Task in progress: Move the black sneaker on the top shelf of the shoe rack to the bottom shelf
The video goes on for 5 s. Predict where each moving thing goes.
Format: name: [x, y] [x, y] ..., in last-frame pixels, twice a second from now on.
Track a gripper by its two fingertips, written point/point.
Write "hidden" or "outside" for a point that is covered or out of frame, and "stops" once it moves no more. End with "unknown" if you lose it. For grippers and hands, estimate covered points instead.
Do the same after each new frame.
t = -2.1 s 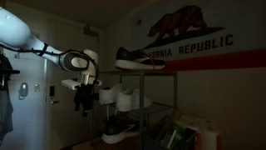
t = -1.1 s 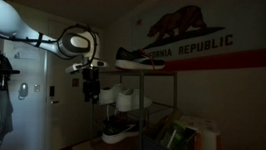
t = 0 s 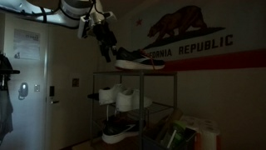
black sneaker with orange laces: [138, 60] [142, 59] [143, 60] [143, 60] [143, 60] [143, 60] [143, 60] [142, 60] [132, 56] [119, 47] [101, 40]
gripper: [116, 55]/[109, 62] [127, 49]/[121, 56] [130, 45]/[124, 52] [131, 43]/[125, 50] [140, 48]/[134, 54] [145, 51]/[140, 57] [146, 57]/[144, 59] [144, 59]/[143, 59] [135, 52]/[135, 53] [123, 41]/[123, 41] [104, 31]/[103, 32]

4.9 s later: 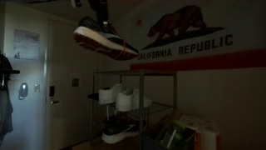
black sneaker with orange laces: [104, 40] [77, 39] [71, 60] [75, 92] [81, 119] [89, 131] [101, 136] [112, 136] [119, 135] [125, 135] [129, 136]
gripper: [107, 33]/[106, 33] [80, 26]/[80, 27] [63, 48]/[63, 49] [79, 88]/[78, 89] [82, 118]/[82, 117] [90, 133]/[90, 133] [102, 136]/[102, 136] [112, 137]/[111, 137] [116, 136]/[116, 135] [124, 134]/[124, 133] [132, 134]/[132, 134]

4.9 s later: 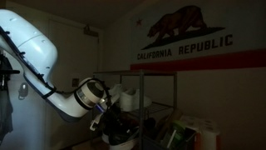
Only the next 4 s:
gripper: [131, 134]/[131, 134] [135, 135]/[133, 133] [134, 136]/[131, 130] [132, 130]/[129, 125] [126, 132]/[123, 128] [119, 118]/[116, 115] [107, 112]/[104, 110] [103, 93]/[98, 94] [101, 83]/[93, 84]

